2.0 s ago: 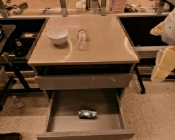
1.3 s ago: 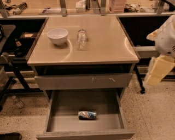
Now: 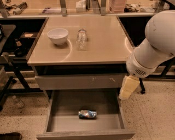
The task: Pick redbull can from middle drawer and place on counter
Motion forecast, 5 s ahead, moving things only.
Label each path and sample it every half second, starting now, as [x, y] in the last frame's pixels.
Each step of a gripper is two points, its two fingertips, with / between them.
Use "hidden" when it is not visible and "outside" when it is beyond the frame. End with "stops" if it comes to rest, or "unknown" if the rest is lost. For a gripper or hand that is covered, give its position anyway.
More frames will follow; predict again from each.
robot gripper with yellow fingers: [122, 98]/[127, 59] [113, 108]/[119, 69] [105, 114]/[112, 78] [100, 118]/[107, 83] [97, 120]/[106, 86] [93, 121]/[103, 89] [87, 120]/[99, 92] [85, 121]/[98, 94] [84, 121]/[97, 96] [83, 122]/[96, 97] [82, 122]/[95, 99]

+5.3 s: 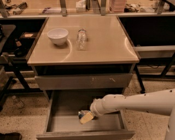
blue and silver Red Bull can: [87, 114] [87, 114] [87, 114] [87, 114] [87, 114] [86, 115] [84, 116] [84, 116] [87, 115] [92, 112] [96, 110]
robot gripper with yellow fingers: [81, 123]/[94, 100] [81, 124]/[93, 103] [81, 125]/[92, 104] [81, 125]/[92, 105] [81, 124]/[90, 106] [81, 122]/[88, 109] [82, 119]/[84, 112] [82, 119]/[84, 112] [84, 117]/[87, 110] [88, 115]/[91, 108] [92, 112]/[95, 106]

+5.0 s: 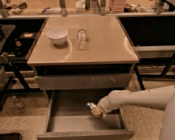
blue and silver Red Bull can: [96, 110] [99, 107] [101, 106] [106, 103] [111, 102] [115, 99] [115, 98] [119, 91] [122, 83] [124, 76] [125, 71]
robot gripper with yellow fingers: [92, 112]/[95, 106] [95, 109]/[98, 103] [97, 107]/[100, 101] [102, 105]/[105, 98] [107, 103]/[110, 97] [110, 101]/[113, 94] [110, 100]/[113, 94] [113, 93]/[117, 85] [117, 85]/[120, 77] [119, 79]/[122, 71] [119, 73]/[122, 65]

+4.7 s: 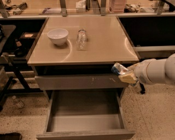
blue and silver Red Bull can: [125, 74] [125, 69] [124, 54] [123, 51] [119, 46] [115, 43] [112, 42] [108, 42] stops
robot gripper with yellow fingers: [119, 77]/[122, 69] [119, 71]/[122, 64] [117, 56]/[121, 48] [117, 54]/[121, 46] [113, 49]/[117, 41] [109, 46]/[113, 39] [107, 44]/[110, 37] [103, 45]/[107, 37] stops

